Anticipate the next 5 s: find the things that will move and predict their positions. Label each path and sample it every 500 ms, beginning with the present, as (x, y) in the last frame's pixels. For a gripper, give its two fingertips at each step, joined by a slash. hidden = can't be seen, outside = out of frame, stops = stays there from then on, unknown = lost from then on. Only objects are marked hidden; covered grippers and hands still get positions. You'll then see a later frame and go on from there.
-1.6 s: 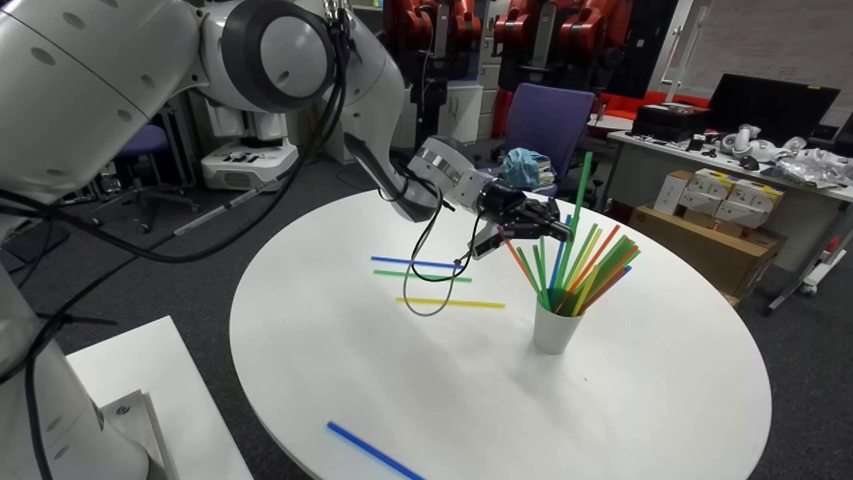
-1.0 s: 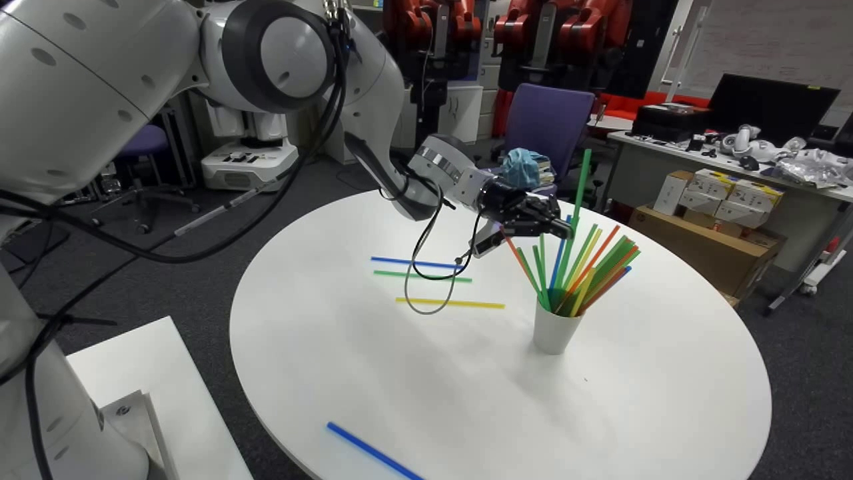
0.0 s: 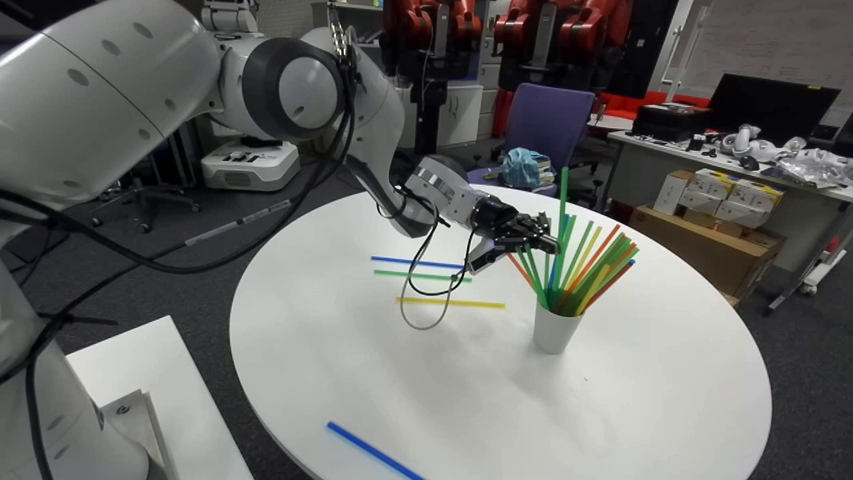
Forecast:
green straw: (560, 236) (562, 257) (563, 277) stops
gripper: (560, 249)/(561, 248) (552, 256)/(567, 246) (540, 254)/(573, 230) (544, 236)/(580, 210) (551, 208)/(588, 187) (534, 177)/(569, 159) (498, 206)/(527, 187) (450, 283)/(476, 260) (390, 357)/(411, 326) (385, 361)/(406, 330) (386, 367)/(408, 336)

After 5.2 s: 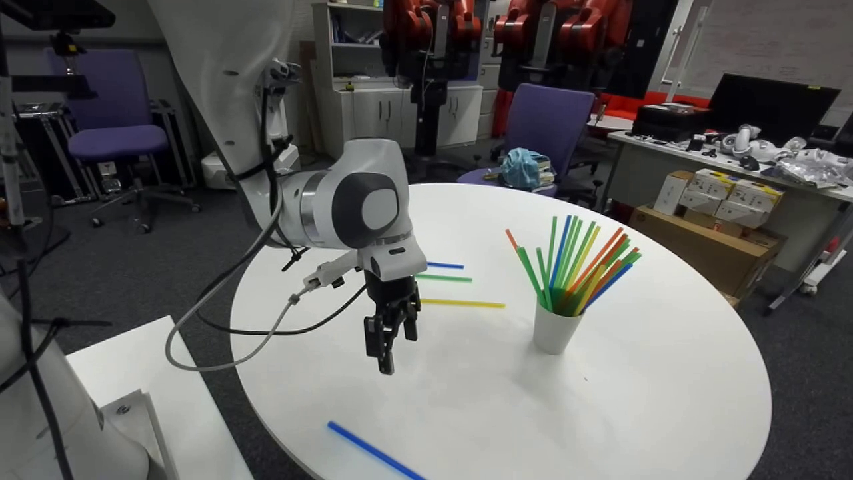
blue straw: (382, 456) (382, 456) (382, 456) (382, 456) (382, 456) (382, 456) (382, 456) (397, 450) (431, 433) (440, 408) (444, 396)
gripper: (390, 371)/(411, 340) (379, 399)/(404, 365) (365, 430)/(394, 393) (356, 450)/(388, 410) (358, 458)/(390, 416) (363, 462)/(396, 419) (371, 460)/(398, 425) (383, 455)/(391, 445) (389, 448)/(389, 448) (396, 435)/(396, 435) (395, 427)/(410, 405)

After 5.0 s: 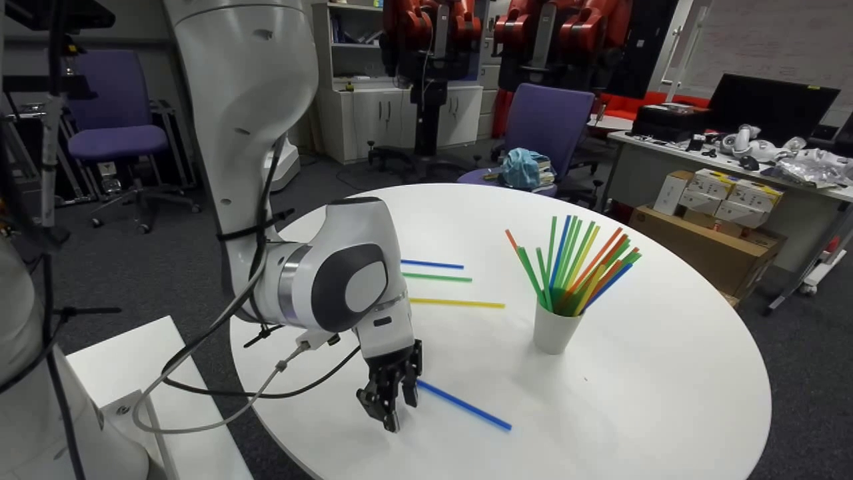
blue straw: (444, 396) (444, 397) (444, 397) (444, 397) (442, 399) (441, 400) (439, 404) (437, 407) stops
gripper: (395, 427)/(410, 405) (399, 413)/(425, 374) (401, 389)/(421, 351) (403, 392)/(420, 360) (416, 381)/(421, 371) (418, 378)/(421, 371) (413, 385)/(428, 357) (424, 383)/(444, 344) (430, 371)/(447, 330) (365, 424)/(381, 379) (391, 434)/(409, 389)

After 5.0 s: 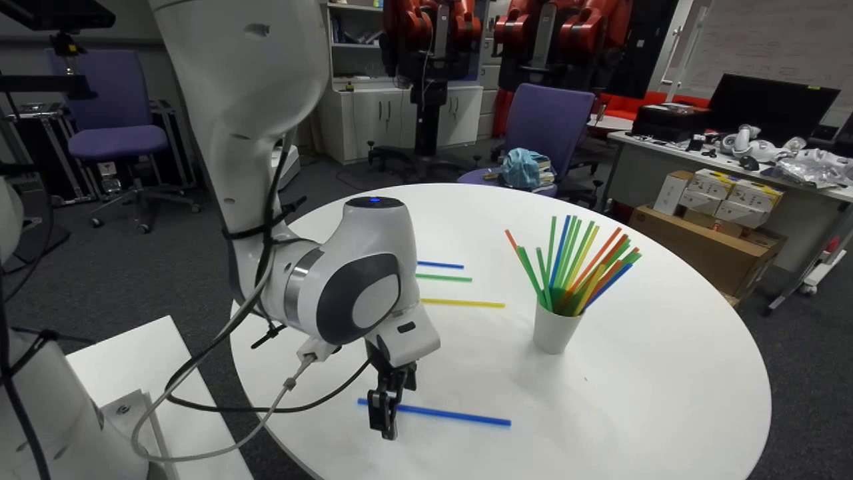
blue straw: (435, 412) (435, 411) (435, 411) (435, 412) (438, 422) (451, 416) (478, 372) (475, 329) (458, 288) (461, 249) (478, 221)
gripper: (391, 434)/(409, 389) (395, 419)/(414, 377) (389, 420)/(409, 378) (385, 428)/(405, 389) (396, 419)/(403, 404) (408, 403)/(408, 402) (447, 359)/(448, 359) (397, 331)/(398, 330) (411, 276)/(412, 276) (436, 222)/(437, 221) (453, 200)/(453, 200)

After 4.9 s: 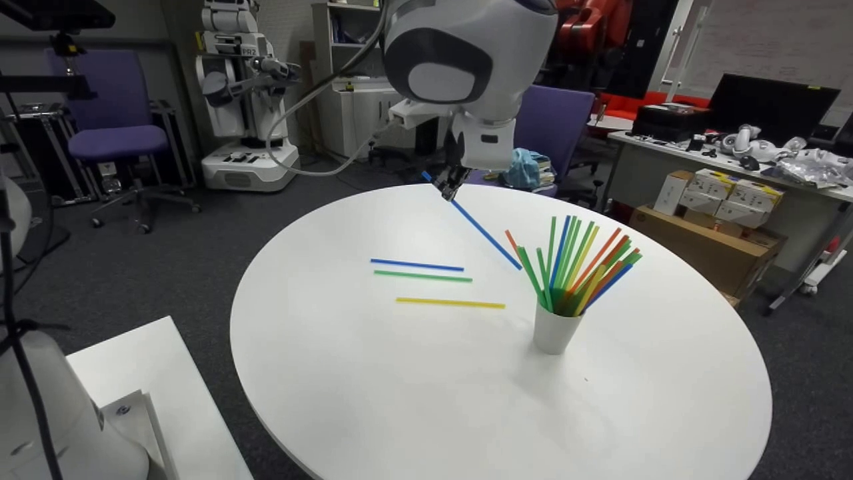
blue straw: (472, 220) (494, 222) (517, 224) (550, 225) (565, 244) (572, 263) (567, 263) (561, 264) (557, 264) hidden hidden
gripper: (448, 201)/(449, 200) (469, 204)/(470, 204) (501, 178)/(502, 178) (535, 171)/(536, 171) (561, 181)/(562, 181) (565, 218)/(566, 218) (557, 239)/(557, 239) (566, 221)/(567, 221) (562, 177)/(563, 177) (548, 202)/(548, 202) (541, 221)/(542, 221)

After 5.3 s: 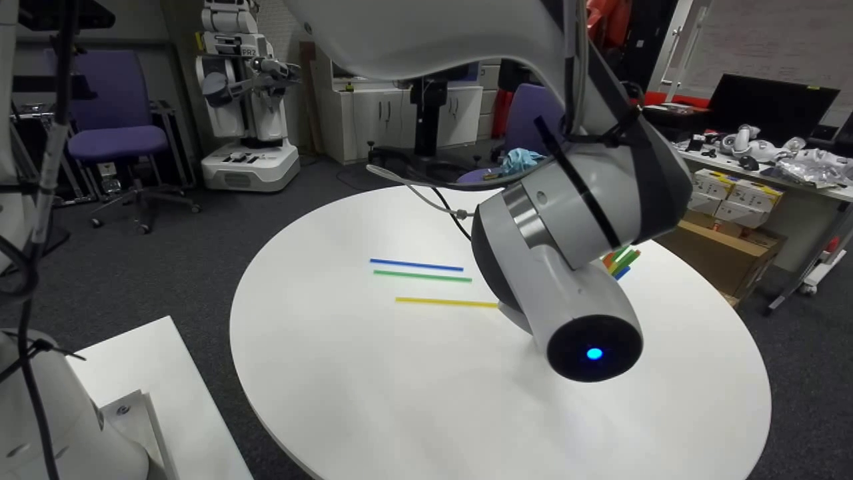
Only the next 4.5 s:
gripper: (542, 235)/(543, 235) (537, 243)/(548, 242) (537, 221)/(577, 211) (539, 212)/(590, 187) (509, 196)/(543, 160) (455, 214)/(473, 179) (421, 268)/(433, 239) (421, 268)/(432, 240) (430, 269)/(439, 240) (438, 283)/(444, 256)

